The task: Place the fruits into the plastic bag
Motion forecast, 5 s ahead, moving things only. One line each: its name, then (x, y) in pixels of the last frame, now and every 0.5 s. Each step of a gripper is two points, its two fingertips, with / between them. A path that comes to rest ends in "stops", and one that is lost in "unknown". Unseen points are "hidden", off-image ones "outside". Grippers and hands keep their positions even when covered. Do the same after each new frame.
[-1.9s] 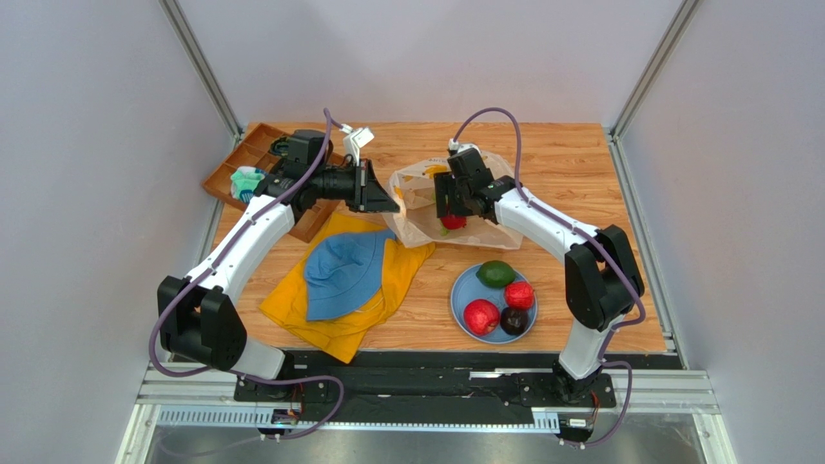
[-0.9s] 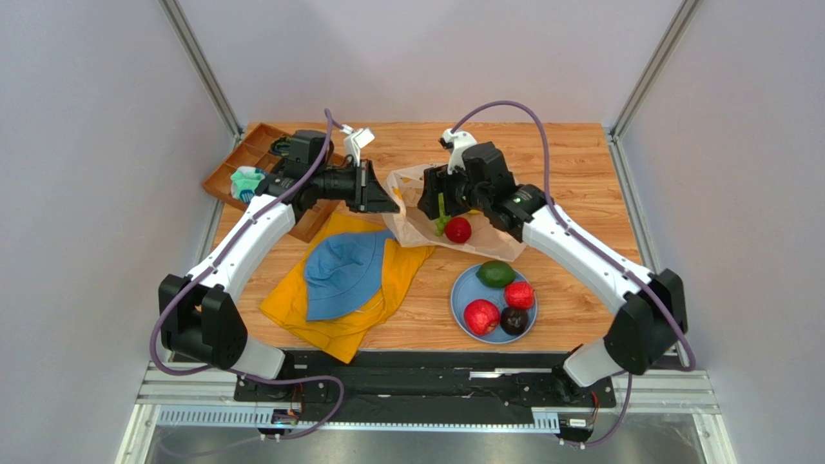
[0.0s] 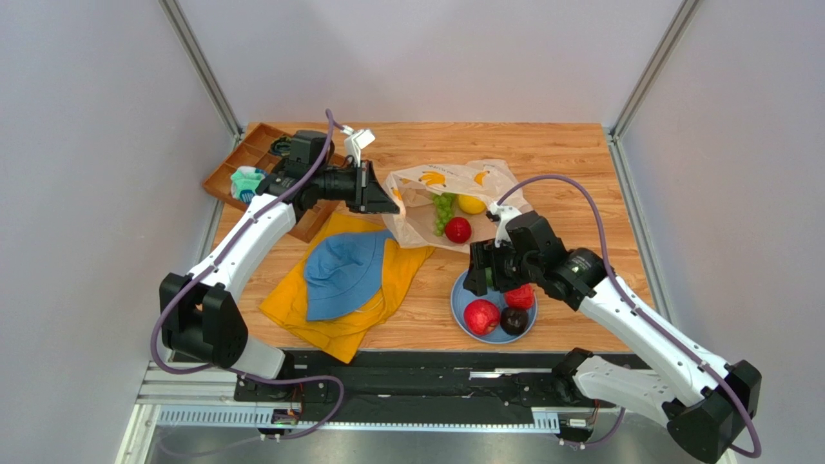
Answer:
large red apple: (481, 316) (481, 316) (482, 317) (481, 317) (478, 317) (457, 282) (448, 225) hidden (490, 212) stops
robot's right gripper: (465, 285)/(492, 278) (466, 305)/(496, 299) (467, 316)/(499, 306) (465, 319)/(496, 310) (462, 320)/(490, 310) (442, 291)/(468, 276) (430, 225)/(461, 214) (455, 216)/(485, 209) (483, 215)/(512, 211) (475, 216)/(509, 212) (457, 203)/(488, 198)

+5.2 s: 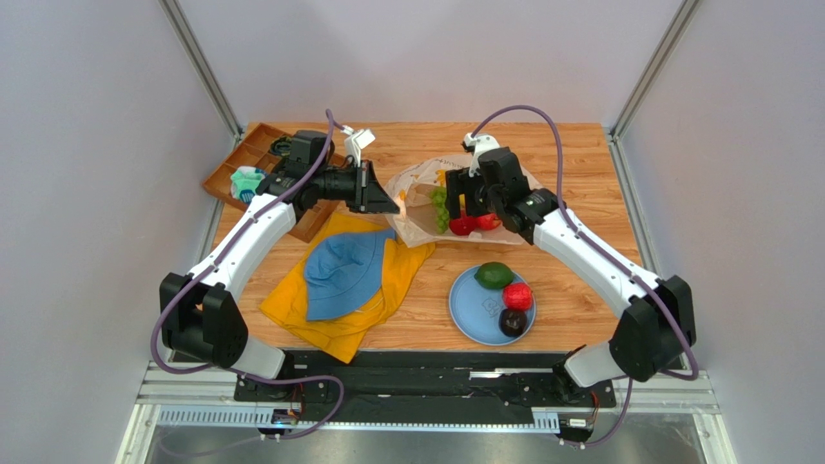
bright red fruit: (517, 296) (517, 296) (517, 296) (517, 296) (517, 297) (518, 299) (511, 301) (494, 296) (477, 285) (456, 236) (435, 211)
robot's right gripper: (447, 205)/(476, 197) (445, 240)/(470, 229) (486, 284)/(517, 282) (506, 283)/(540, 287) (504, 289)/(537, 293) (504, 290)/(530, 293) (497, 294)/(521, 295) (480, 291)/(504, 286) (462, 279)/(485, 274) (439, 227)/(462, 223) (427, 204)/(450, 202)

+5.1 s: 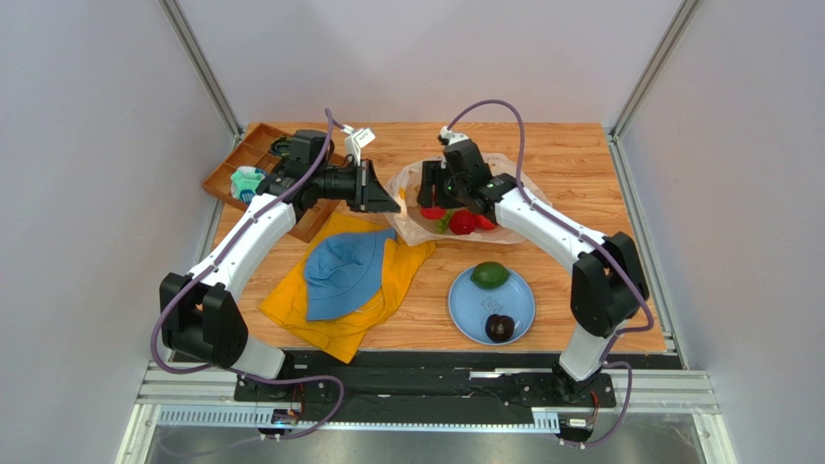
bright red fruit: (432, 208) (422, 218) (415, 213) stops
dark purple fruit: (500, 327) (500, 327) (500, 327) (500, 327) (500, 327) (500, 327) (500, 327) (500, 328) (497, 328) (492, 316) (476, 260)
robot's right gripper: (420, 199)/(441, 198) (405, 210)/(432, 208) (404, 208)/(433, 205) (417, 194)/(443, 190) (453, 235)/(478, 230) (483, 285)/(510, 284) (491, 312)/(521, 314) (484, 316)/(517, 321) (484, 320)/(508, 324) (483, 314)/(507, 318) (464, 251)/(488, 252)

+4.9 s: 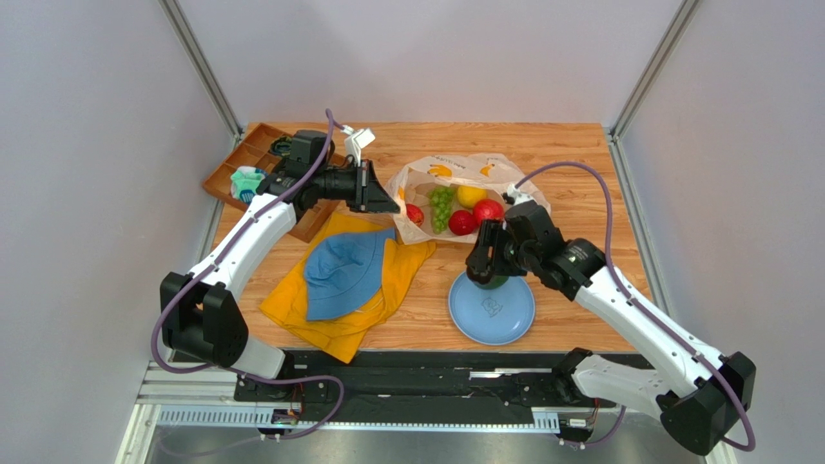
dark purple fruit: (480, 269) (457, 223) (442, 221) (433, 224) stops
robot's right gripper: (469, 261)/(493, 263) (446, 209)/(471, 209) (432, 214)/(455, 214) (426, 215)/(456, 215) (422, 210)/(450, 208) (431, 240)/(456, 231) (459, 269)/(489, 260) (463, 271)/(494, 260) (466, 286)/(497, 275) (466, 294)/(497, 284) (467, 291)/(489, 286)

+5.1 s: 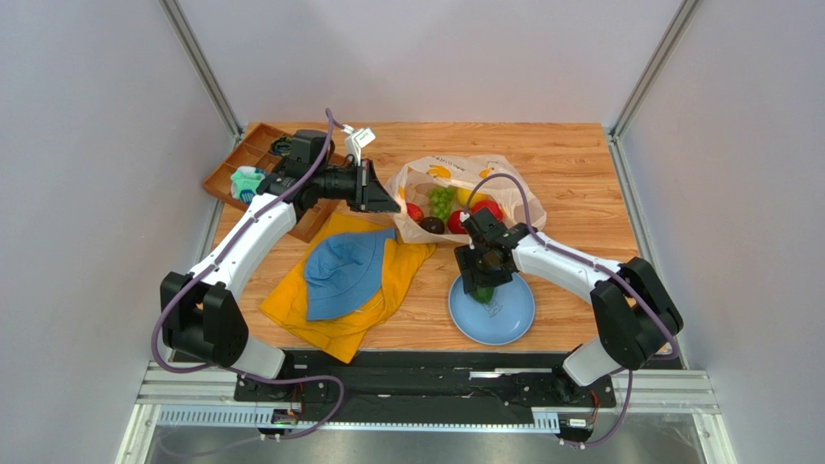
translucent plastic bag: (465, 201) (465, 201) (462, 202) (459, 202) (458, 201) (460, 202) (462, 202) (461, 202) (460, 190) (486, 156) (476, 178)
green avocado: (481, 287) (477, 278) (456, 230) (449, 209) (449, 206) (450, 204) (452, 204) (452, 203) (450, 201) hidden hidden
robot's left gripper: (400, 208)/(400, 208) (400, 208)/(400, 208) (400, 208)/(400, 208) (400, 208)/(400, 208) (400, 208)/(400, 208) (401, 207)/(401, 207) (400, 207)/(400, 207) (400, 207)/(400, 207) (410, 173)/(410, 173) (417, 85)/(417, 85) (423, 103)/(423, 103)
robot's right gripper: (467, 291)/(489, 285) (461, 281)/(482, 275) (444, 228)/(465, 225) (438, 191)/(460, 192) (440, 204)/(469, 205) (429, 206)/(460, 203) (440, 215)/(469, 204) (493, 227)/(526, 218) (518, 177)/(518, 177) (569, 103)/(569, 103) (551, 136)/(555, 137)

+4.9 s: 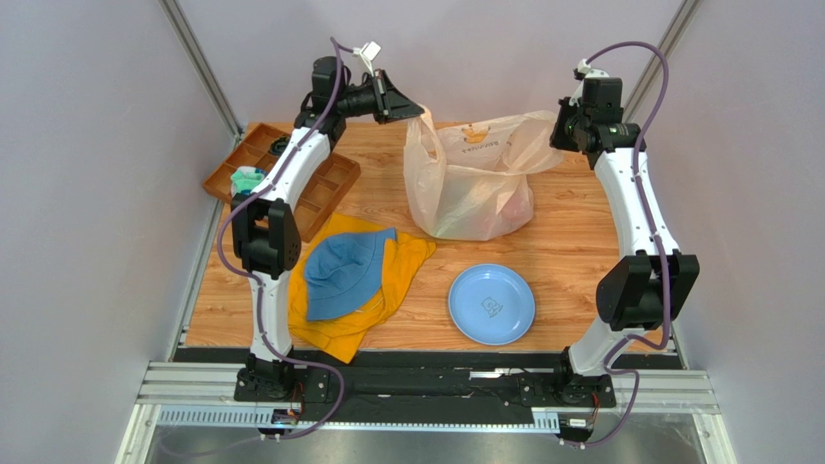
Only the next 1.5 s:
robot's left gripper: (423, 110)/(423, 110) (412, 108)/(423, 106) (393, 105)/(408, 110) (321, 148)/(346, 144)
robot's right gripper: (554, 138)/(555, 138) (536, 131)/(563, 136) (538, 124)/(572, 130) (547, 159)/(583, 164)

